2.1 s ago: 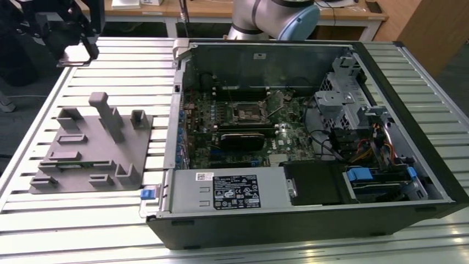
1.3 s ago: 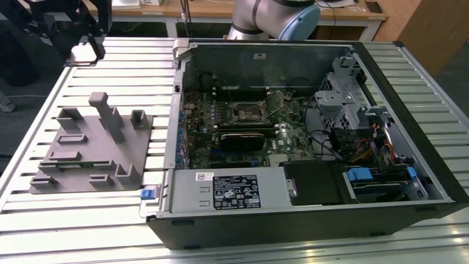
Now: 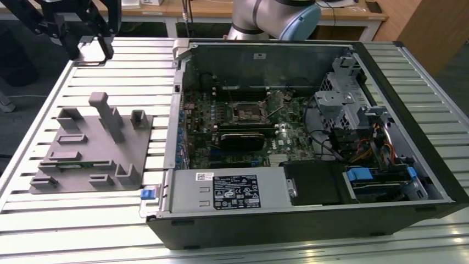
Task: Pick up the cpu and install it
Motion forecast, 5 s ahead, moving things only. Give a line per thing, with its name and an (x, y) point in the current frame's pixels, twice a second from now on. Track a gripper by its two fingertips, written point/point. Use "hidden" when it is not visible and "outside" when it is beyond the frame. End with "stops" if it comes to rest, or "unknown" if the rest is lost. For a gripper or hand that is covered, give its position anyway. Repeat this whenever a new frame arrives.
silver square CPU: (92, 54) (95, 54) (98, 54) (103, 54) (107, 54) (112, 54) (116, 54) (123, 55) (130, 55) (136, 55) (142, 55)
gripper: (113, 69)/(85, 69) (117, 68)/(88, 69) (120, 68)/(92, 69) (123, 68)/(95, 69) (126, 68)/(98, 69) (131, 68)/(103, 69) (138, 68)/(110, 69) (145, 68)/(117, 69) (150, 68)/(122, 69) (155, 68)/(128, 69) (161, 68)/(133, 69)

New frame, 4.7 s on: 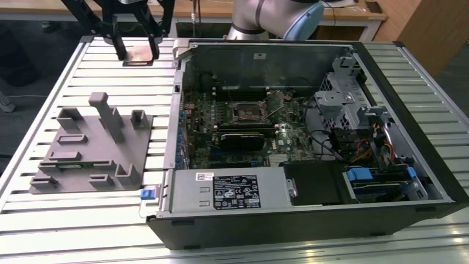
silver square CPU: (138, 55) (145, 55) (151, 55) (158, 55) (162, 55) (167, 55) (171, 55) (175, 55) (180, 55) (186, 55) (191, 54)
gripper: (157, 68)/(130, 69) (163, 68)/(136, 69) (169, 68)/(142, 68) (175, 68)/(148, 68) (180, 67)/(153, 68) (182, 68)/(155, 68) (188, 68)/(161, 69) (191, 68)/(164, 68) (195, 68)/(169, 68) (200, 68)/(173, 68) (204, 67)/(178, 68)

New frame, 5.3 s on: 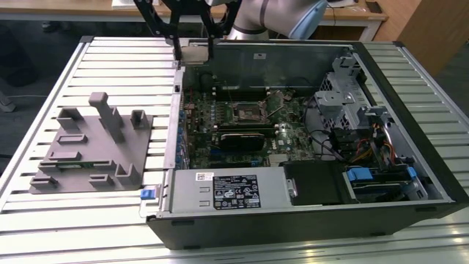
silver square CPU: (195, 54) (205, 54) (212, 53) (219, 52) (228, 51) (234, 51) (238, 51) (243, 51) (248, 51) stops
gripper: (209, 67)/(183, 68) (219, 66)/(193, 67) (224, 64)/(199, 65) (231, 63)/(206, 64) (240, 62)/(215, 63) (248, 62)/(224, 63) (256, 62)/(231, 63) (258, 62)/(233, 63) stops

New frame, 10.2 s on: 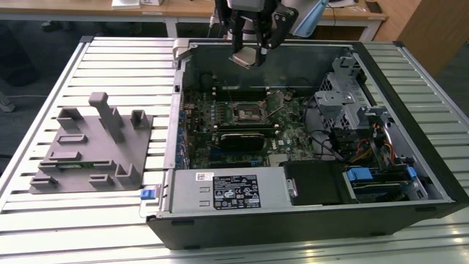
gripper: (257, 73)/(238, 62) (256, 73)/(238, 62) (256, 74)/(239, 62) (255, 75)/(239, 62) (254, 76)/(240, 62) (253, 77)/(241, 63) (252, 77)/(242, 63) (251, 78)/(242, 63) (251, 78)/(243, 63) stops

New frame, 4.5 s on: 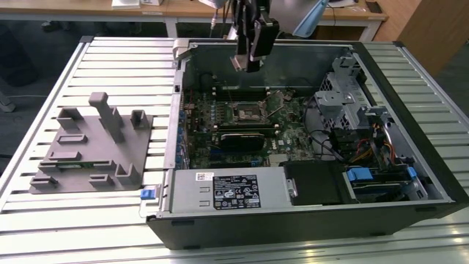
silver square CPU: (246, 61) (246, 63) (246, 64) (246, 65) (247, 68) (247, 70) (247, 72) (249, 75) (251, 76) stops
gripper: (250, 80)/(243, 65) (249, 81)/(243, 66) (249, 82)/(243, 67) (249, 83)/(243, 68) (249, 85)/(244, 70) (250, 87)/(244, 72) (249, 89)/(245, 74) (250, 92)/(246, 77) (254, 92)/(249, 77) stops

